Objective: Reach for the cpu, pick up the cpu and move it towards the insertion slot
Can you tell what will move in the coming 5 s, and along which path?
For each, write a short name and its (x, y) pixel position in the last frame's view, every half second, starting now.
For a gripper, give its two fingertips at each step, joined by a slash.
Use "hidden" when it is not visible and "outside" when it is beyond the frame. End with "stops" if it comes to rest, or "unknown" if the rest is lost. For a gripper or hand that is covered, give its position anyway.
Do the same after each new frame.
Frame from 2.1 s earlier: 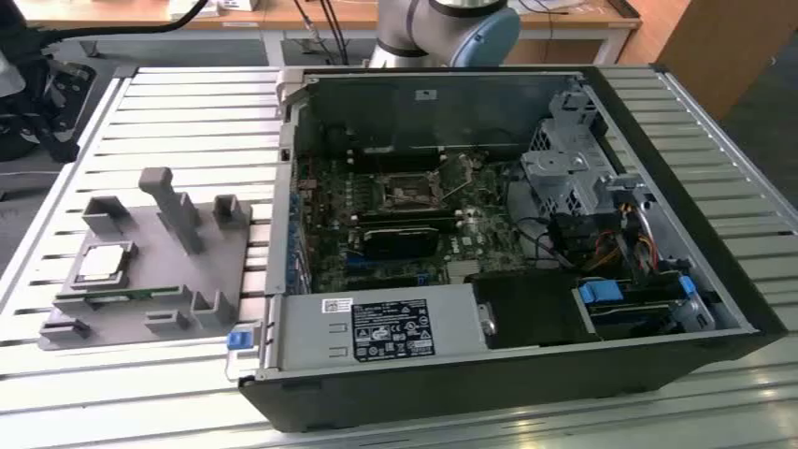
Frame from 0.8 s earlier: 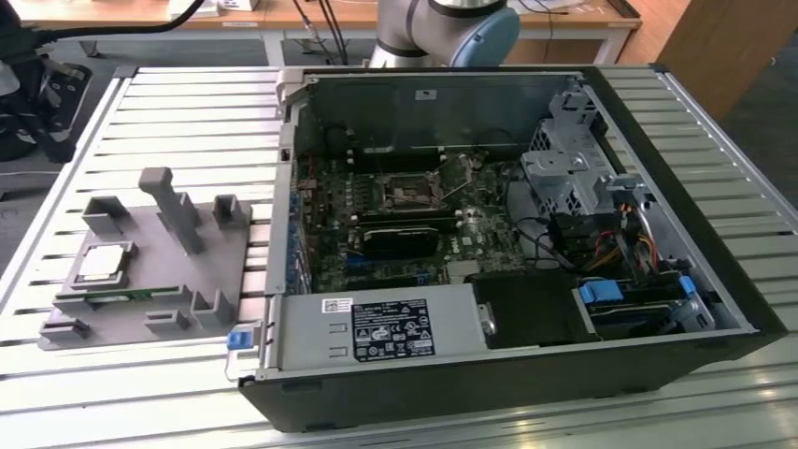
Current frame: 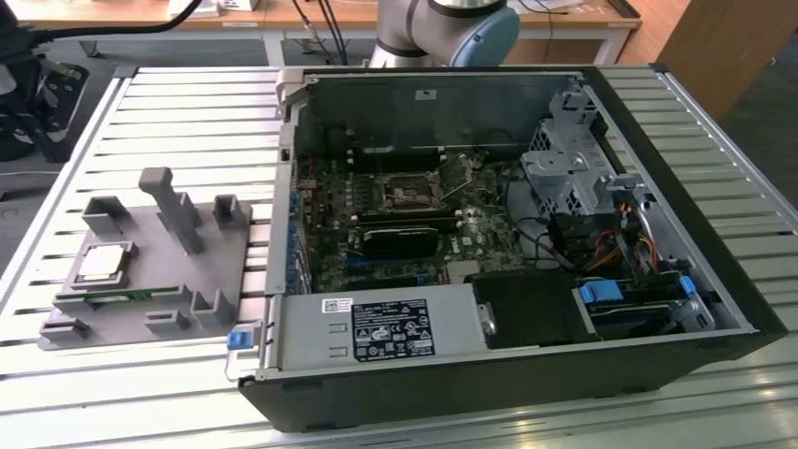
black robot gripper: (60, 158)/(64, 146) (58, 159)/(61, 147) (56, 160)/(59, 148) (53, 161)/(57, 149) (51, 162)/(55, 150) (51, 169)/(55, 157) (53, 176)/(56, 163) (56, 182)/(59, 170) (58, 188)/(62, 175) (61, 193)/(65, 180) (65, 197)/(69, 185)

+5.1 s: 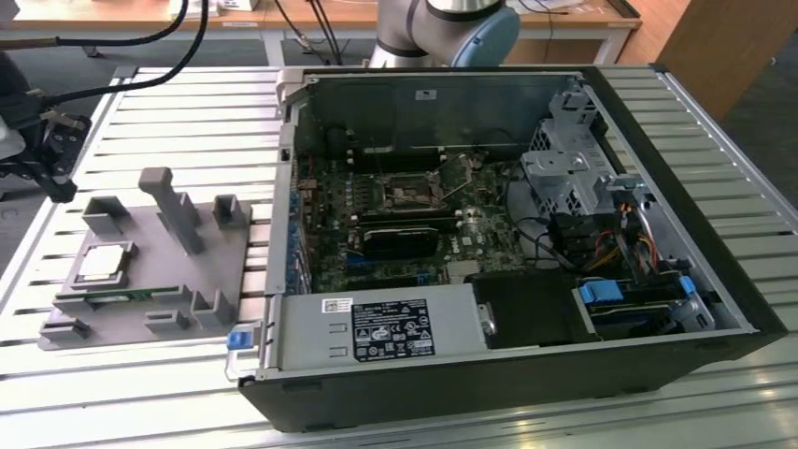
black robot gripper: (66, 198)/(70, 186) (69, 203)/(73, 190) (71, 206)/(75, 194) (74, 209)/(78, 196) (76, 212)/(80, 200) (79, 216)/(83, 203) (83, 220)/(86, 208) (86, 224)/(90, 212) (90, 231)/(94, 218) (92, 235)/(96, 222) (95, 238)/(98, 226)

